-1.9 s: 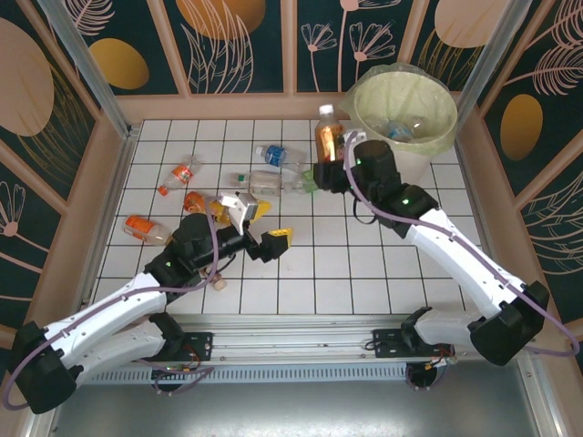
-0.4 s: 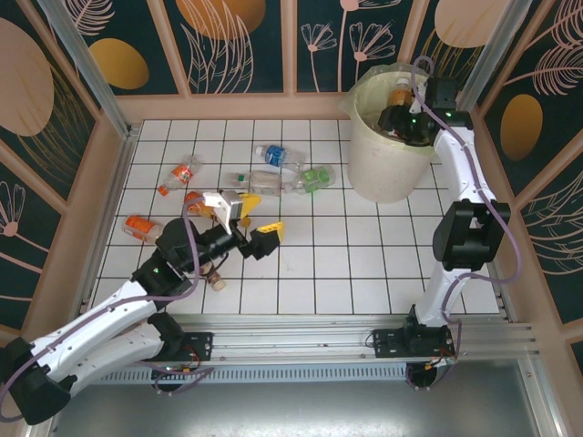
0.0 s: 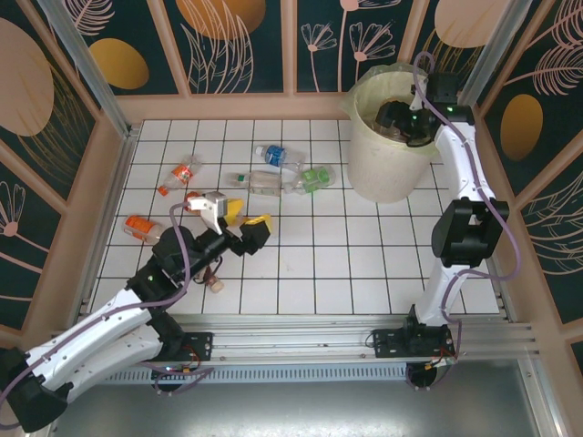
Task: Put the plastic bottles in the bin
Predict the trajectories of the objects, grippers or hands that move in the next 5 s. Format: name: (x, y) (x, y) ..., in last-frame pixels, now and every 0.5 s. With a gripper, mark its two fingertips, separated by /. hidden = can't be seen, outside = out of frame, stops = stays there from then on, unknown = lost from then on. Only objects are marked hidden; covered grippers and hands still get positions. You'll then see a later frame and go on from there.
clear bottle with green label: (311, 179) (311, 179) (311, 179) (311, 179) (311, 179) (311, 179) (311, 179) (311, 181) (316, 187) (320, 194) (319, 199)
robot's left gripper: (244, 202)/(269, 215) (236, 200)/(263, 211) (252, 195)/(279, 218) (248, 211)/(272, 237) (242, 212)/(269, 235) (231, 211)/(260, 231) (236, 212)/(265, 232) stops
robot's right gripper: (380, 119)/(401, 130) (382, 115)/(408, 128) (387, 108)/(415, 121) (374, 108)/(408, 112) (310, 148)/(341, 139) (294, 175)/(321, 162) (295, 172)/(318, 160) (293, 180)/(315, 168) (299, 190)/(321, 174) (307, 200)/(328, 183) (309, 207)/(328, 192)

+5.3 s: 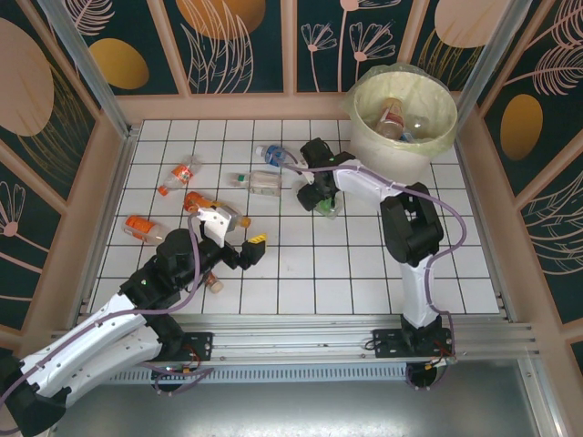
clear bottle with green label: (320, 199) (317, 203) (309, 193) (297, 169) (300, 125) (336, 108) (383, 113) (412, 117) hidden hidden (414, 120)
robot's left gripper: (236, 214)/(265, 234) (239, 215)/(266, 237) (238, 215)/(265, 237) (226, 209)/(254, 231) (226, 209)/(255, 231) (244, 217)/(268, 241) (249, 219)/(272, 244) (250, 219)/(272, 244) (248, 219)/(272, 243) (233, 207)/(263, 220) (216, 214)/(251, 212)
robot's right gripper: (309, 202)/(328, 187) (310, 210)/(325, 198) (306, 207)/(318, 199) (283, 178)/(296, 169) (286, 136)/(302, 127) (345, 77)/(366, 73) (399, 82)/(420, 84) (406, 109)/(428, 107) (396, 104)/(430, 102) (369, 121)/(403, 122) (321, 195)/(347, 187)

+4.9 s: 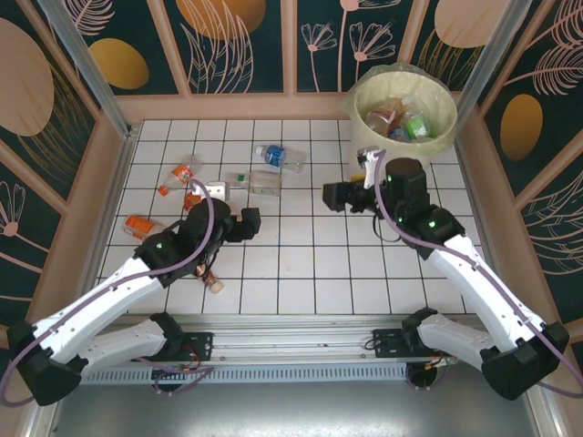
orange and yellow juice bottle: (215, 210) (215, 210) (215, 210) (214, 211) (212, 212) (221, 208) (245, 205) (250, 207) (254, 209) (261, 207) (309, 155)
robot's left gripper: (217, 211)/(252, 211) (201, 207)/(231, 194) (194, 205)/(214, 183) (199, 216)/(213, 195) (200, 215)/(209, 201) (213, 205)/(222, 196) (241, 198)/(248, 192) (251, 200)/(256, 194) (253, 201)/(258, 195) (254, 199)/(261, 189) (245, 194)/(258, 199)
robot's right gripper: (325, 186)/(351, 179) (317, 227)/(340, 218) (315, 237)/(338, 228) (314, 238)/(337, 231) (313, 241)/(335, 233) (297, 245)/(316, 240) (270, 232)/(289, 233) (252, 228)/(270, 228) (252, 228)/(264, 228) (260, 225)/(271, 225) (306, 189)/(320, 187)

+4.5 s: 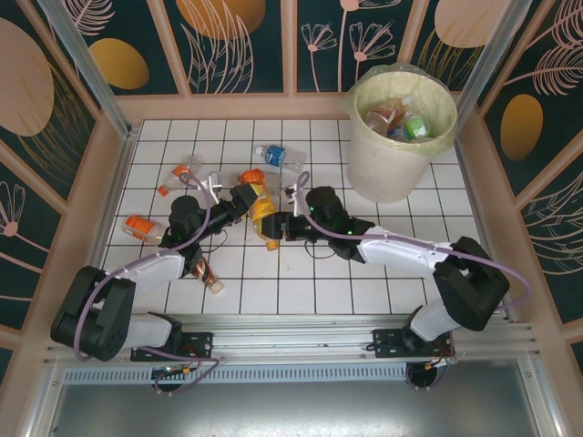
orange and yellow juice bottle: (261, 207) (309, 155) (361, 102) (411, 72) (432, 89) (432, 123) (427, 135) stops
robot's left gripper: (254, 199)/(261, 189) (245, 194)/(258, 199) (241, 198)/(253, 215) (242, 199)/(253, 217) (243, 200)/(255, 217) (243, 200)/(255, 217) (242, 200)/(255, 215) (229, 193)/(248, 198) (204, 194)/(231, 191) (202, 203)/(229, 212) (207, 214)/(233, 225)
robot's right gripper: (260, 225)/(270, 225) (306, 190)/(319, 188) (353, 122)/(373, 119) (399, 94)/(419, 95) (418, 116)/(439, 119) (421, 104)/(452, 110) (426, 98)/(443, 103) (416, 112)/(432, 117) (385, 96)/(406, 96) (288, 154)/(308, 139) (262, 182)/(282, 164)

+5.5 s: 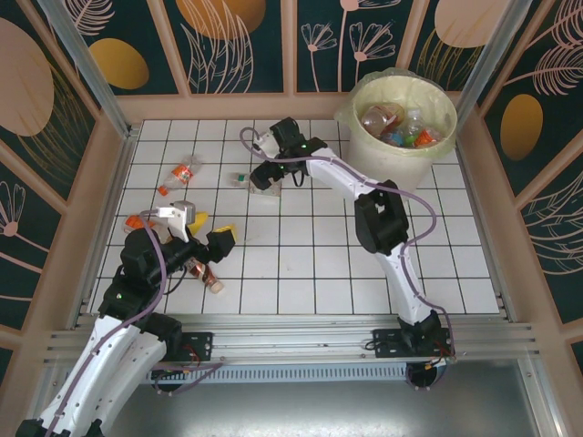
clear square bottle with green neck band: (256, 182) (257, 183) (257, 184) (254, 174) (256, 140) (310, 98) (372, 92) (400, 106) (408, 119) (412, 129) (413, 129)
robot's left gripper: (208, 215)/(234, 226) (208, 215)/(234, 226) (208, 215)/(234, 226) (209, 215)/(234, 227) (215, 216)/(238, 232) (218, 217)/(240, 234) (218, 217)/(240, 233) (218, 217)/(240, 233) (218, 217)/(240, 233) (207, 214)/(232, 220) (174, 233)/(202, 215)
robot's right gripper: (257, 180)/(277, 163) (255, 192)/(271, 178) (256, 192)/(267, 182) (253, 192)/(264, 182) (254, 154)/(267, 142) (302, 113)/(320, 104) (377, 102)/(398, 98) (394, 125)/(414, 122) (390, 123)/(420, 121) (390, 116)/(416, 117) (335, 159)/(357, 152)

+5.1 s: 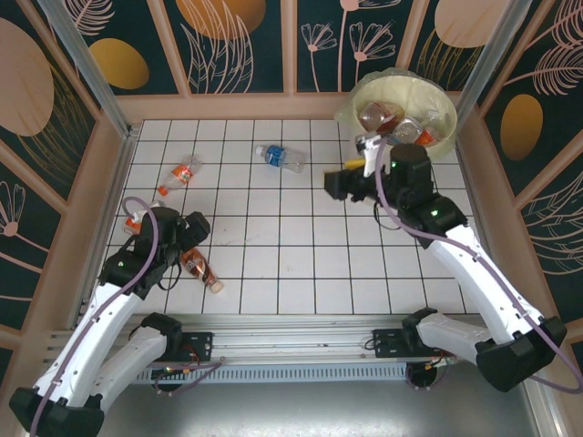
brown coffee bottle: (199, 266) (199, 266) (199, 266) (200, 265) (203, 261) (221, 232) (234, 220) (245, 213) (246, 212) (266, 192) (326, 134)
robot's left gripper: (171, 241)/(199, 221) (176, 258)/(202, 242) (177, 261)/(198, 246) (183, 259)/(201, 247) (188, 256)/(202, 246) (209, 219)/(220, 211) (233, 206)/(241, 199) (238, 202)/(245, 194) (237, 203)/(246, 192) (237, 193)/(252, 187) (241, 199)/(258, 209)
robot's right gripper: (325, 174)/(346, 165) (313, 206)/(333, 194) (313, 210)/(332, 199) (313, 212)/(332, 201) (311, 214)/(330, 203) (294, 229)/(310, 227) (262, 234)/(276, 234) (246, 241)/(257, 240) (249, 240)/(255, 240) (270, 222)/(276, 221) (323, 163)/(333, 161)

